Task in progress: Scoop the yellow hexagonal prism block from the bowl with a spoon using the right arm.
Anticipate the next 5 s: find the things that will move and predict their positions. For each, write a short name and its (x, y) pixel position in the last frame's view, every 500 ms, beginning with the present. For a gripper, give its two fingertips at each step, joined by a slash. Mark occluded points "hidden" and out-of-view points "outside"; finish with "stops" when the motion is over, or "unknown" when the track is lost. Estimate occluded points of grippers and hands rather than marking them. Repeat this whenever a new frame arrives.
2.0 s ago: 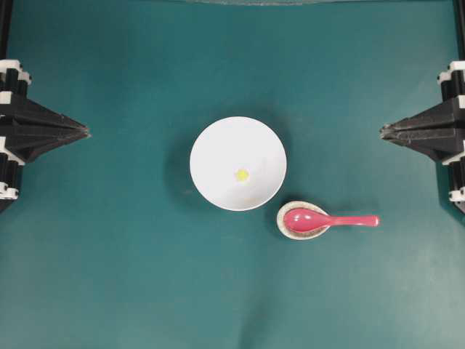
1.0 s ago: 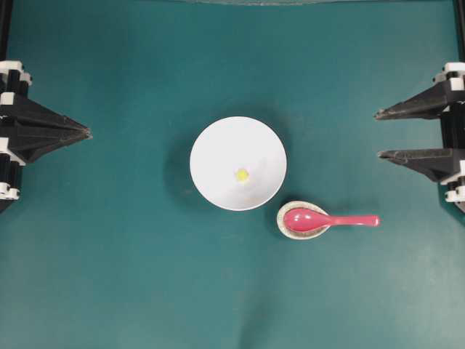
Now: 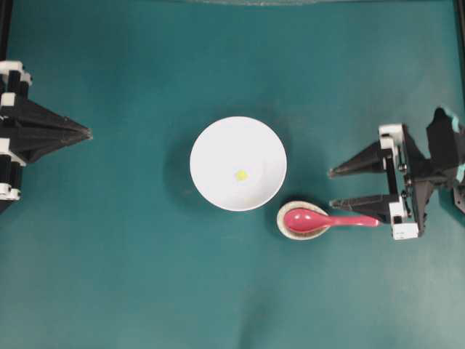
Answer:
red spoon: (327, 220) (327, 220) (327, 220) (327, 220) (327, 220) (327, 220) (327, 220) (327, 220) (329, 220) (330, 216) (327, 206)
robot's right gripper: (339, 212)/(335, 165) (338, 232)/(335, 188) (342, 243)/(340, 200) (342, 239)/(342, 197) (343, 239)/(342, 197) (342, 241)/(340, 201) (341, 241)/(339, 202) (341, 236)/(340, 206) (344, 233)/(342, 207) (346, 232)/(344, 206) (344, 221)/(342, 193)

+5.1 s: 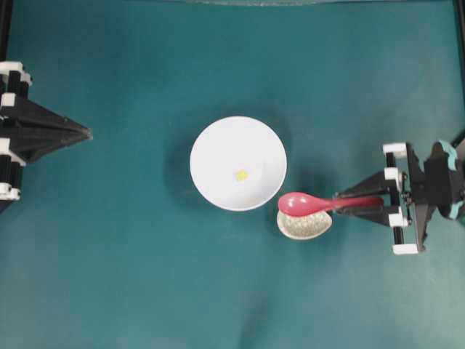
red spoon: (326, 204) (321, 192) (312, 177) (303, 161) (291, 153) (276, 151) (271, 156) (271, 167) (272, 165) (267, 167) (258, 166)
yellow hexagonal block: (242, 175) (242, 175) (242, 175) (242, 175) (242, 175) (242, 175) (242, 175) (242, 175) (241, 175) (239, 174) (230, 170)
robot's left gripper: (84, 121)/(83, 130) (84, 121)/(83, 129) (84, 121)/(83, 129) (84, 121)/(83, 129) (83, 120)/(82, 129) (63, 115)/(62, 124) (77, 117)/(76, 126) (90, 121)/(89, 130) stops
robot's right gripper: (343, 219)/(341, 191) (338, 205)/(335, 175) (329, 193)/(326, 162) (321, 174)/(321, 144) (306, 163)/(306, 135) (291, 158)/(292, 131) (286, 163)/(286, 137) (285, 173)/(287, 148) (282, 172)/(285, 148) (279, 176)/(282, 152) (270, 177)/(273, 154)

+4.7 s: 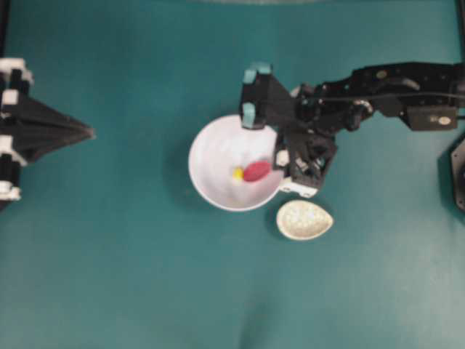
red spoon: (265, 168) (252, 164) (239, 161) (233, 159) (230, 158) (230, 157) (243, 156) (244, 148) (262, 147) (295, 147) (314, 169)
yellow hexagonal block: (238, 174) (225, 166) (211, 159) (205, 154) (202, 151) (213, 155) (227, 155) (225, 147) (241, 146) (273, 146) (290, 169)
robot's right gripper: (275, 177)/(278, 153) (262, 173)/(265, 150) (247, 166)/(251, 142) (244, 164)/(248, 141) (245, 168)/(250, 144) (246, 169)/(250, 145) (257, 167)/(262, 143) (260, 159)/(264, 134) (282, 159)/(284, 132) (318, 159)/(320, 131) (349, 189)/(347, 161)

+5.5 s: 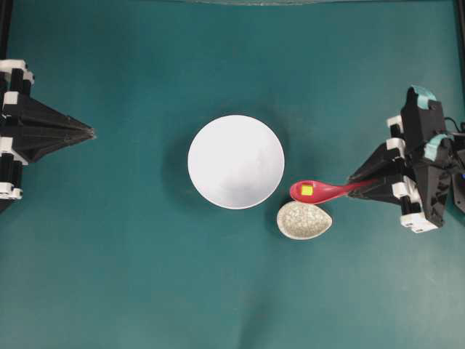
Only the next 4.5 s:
red spoon: (333, 190) (332, 204) (329, 215) (327, 216) (325, 216) (321, 218) stops
yellow hexagonal block: (307, 190) (307, 203) (306, 214) (306, 215) (305, 216) (302, 220) stops
robot's right gripper: (354, 202)/(352, 174) (353, 217)/(350, 190) (347, 227)/(345, 202) (346, 228)/(346, 203) (346, 227)/(346, 202) (346, 230)/(346, 199) (345, 230)/(345, 199) (345, 229)/(345, 198) (341, 224)/(341, 192) (340, 224)/(341, 192)

